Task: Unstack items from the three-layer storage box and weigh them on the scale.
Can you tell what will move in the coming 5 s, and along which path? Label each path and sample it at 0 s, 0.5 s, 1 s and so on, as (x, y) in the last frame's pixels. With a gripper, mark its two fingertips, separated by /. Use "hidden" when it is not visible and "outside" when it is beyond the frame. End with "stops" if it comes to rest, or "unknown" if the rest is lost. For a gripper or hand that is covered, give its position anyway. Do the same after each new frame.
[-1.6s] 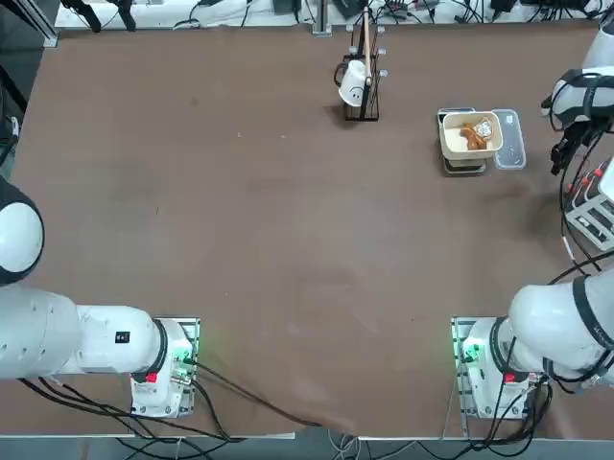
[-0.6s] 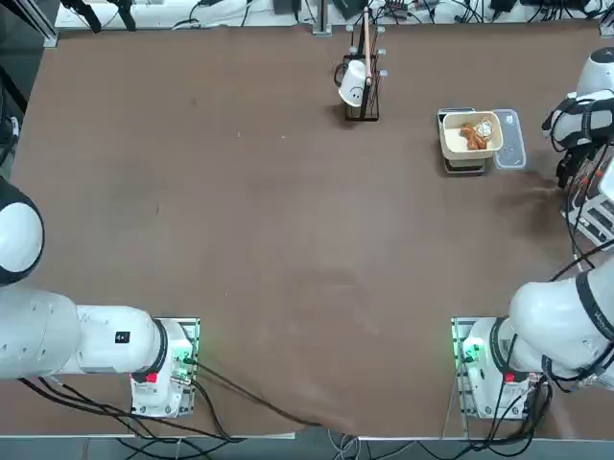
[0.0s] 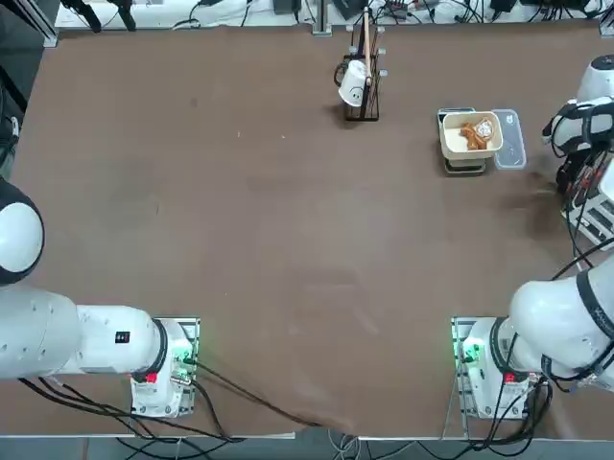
small bread piece: hidden hidden hidden hidden hidden hidden (565, 182) (557, 174) stops
dark translucent drawer with red knob: (586, 201) (586, 201) (586, 201) (586, 201) (586, 201) (581, 196) (570, 186) (562, 180) stops
right gripper: (562, 192)/(573, 186) (563, 192)/(572, 186) (565, 192)/(572, 187) (565, 192)/(571, 187) (565, 191)/(570, 186) (560, 186)/(566, 182) (547, 176)/(554, 172) (539, 169)/(546, 164) (535, 158)/(541, 154) (540, 152)/(545, 148) (562, 165)/(568, 160)

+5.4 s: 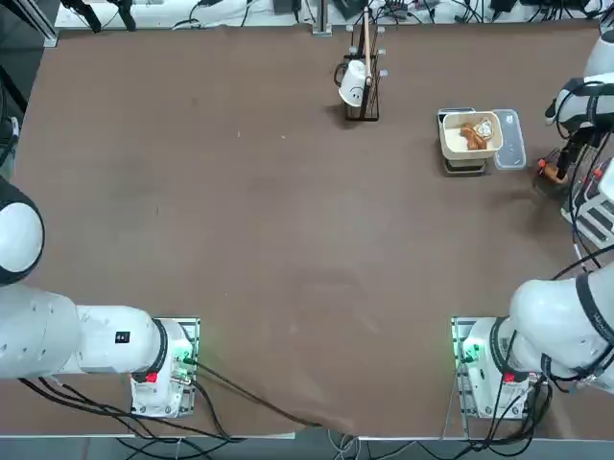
small bread piece: (555, 173) (555, 173) (555, 175) (557, 172) (546, 151) (530, 125) (492, 130) (457, 140) (452, 139) stops
right gripper: (559, 178)/(567, 172) (553, 181)/(564, 173) (551, 184)/(562, 175) (551, 181)/(561, 172) (538, 157)/(548, 150) (521, 128)/(533, 121) (491, 124)/(507, 120) (485, 117)/(508, 115) (538, 127)/(550, 121) (537, 155)/(543, 150) (540, 165)/(546, 160)

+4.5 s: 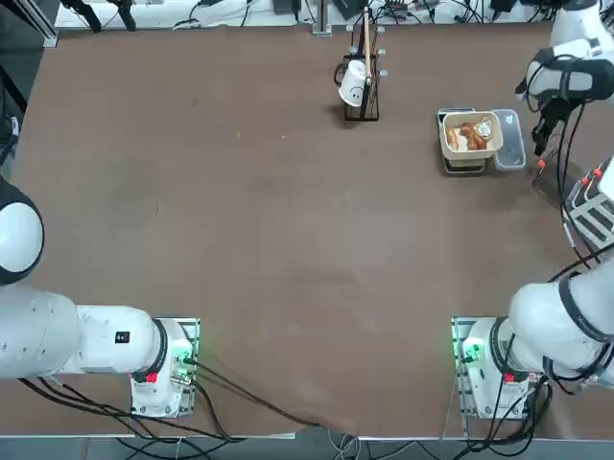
dark translucent drawer with red knob: (558, 178) (562, 182) (566, 185) (570, 189) (579, 196) (586, 201) stops
right gripper: (537, 155)/(543, 150) (540, 165)/(546, 160) (543, 174)/(549, 170) (546, 184)/(553, 179) (556, 191)/(562, 186) (563, 197)/(570, 192) (563, 197)/(570, 192) (562, 183)/(569, 179) (555, 148)/(564, 146) (549, 112)/(559, 114) (553, 80)/(573, 84)

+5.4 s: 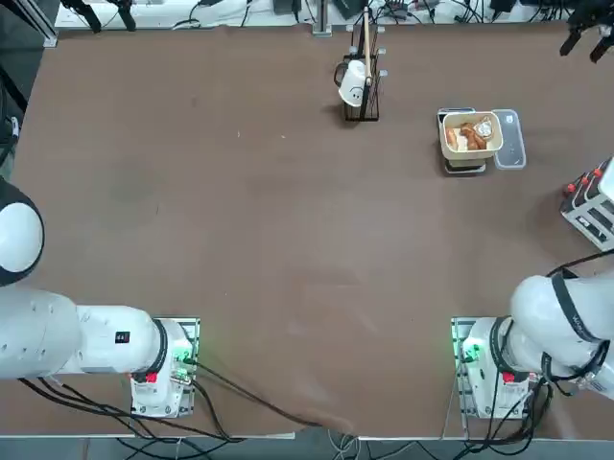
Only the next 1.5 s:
right gripper: (563, 55)/(594, 61) outside outside (504, 38)/(538, 36)

